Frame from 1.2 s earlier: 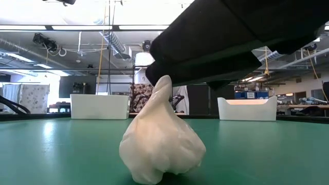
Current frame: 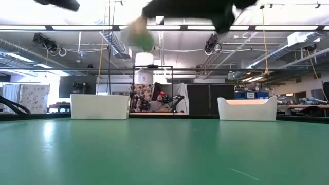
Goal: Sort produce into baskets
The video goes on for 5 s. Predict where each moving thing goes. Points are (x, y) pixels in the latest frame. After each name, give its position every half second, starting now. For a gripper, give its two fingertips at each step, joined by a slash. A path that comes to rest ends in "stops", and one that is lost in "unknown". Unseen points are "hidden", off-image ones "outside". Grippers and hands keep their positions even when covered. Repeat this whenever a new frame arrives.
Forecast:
robot's left gripper: (77, 7)/outside outside outside (131, 4)/outside (26, 41)/(9, 33) outside outside (59, 28)/(47, 21) (111, 49)/(109, 46) (112, 39)/(113, 36) (94, 36)/(93, 31)
robot's right gripper: (147, 22)/(147, 22) outside outside outside (151, 26)/(162, 39) (144, 42)/(154, 53) (141, 49)/(151, 58) (173, 28)/(179, 35) (199, 35)/(200, 42) (229, 17)/(229, 18) (246, 17)/(246, 17)

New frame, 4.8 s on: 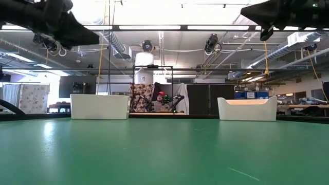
robot's left gripper: (100, 42)/(100, 38) (89, 44)/(88, 40) (85, 46)/(85, 42) (85, 41)/(79, 35) (85, 47)/(79, 42) (85, 47)/(78, 42) (85, 40)/(79, 35) stops
robot's right gripper: (240, 11)/(240, 11) (251, 28)/(251, 28) (261, 32)/(261, 32) (263, 37)/(263, 38) (265, 37)/(265, 37) (264, 39)/(264, 40) (264, 40)/(261, 43) stops

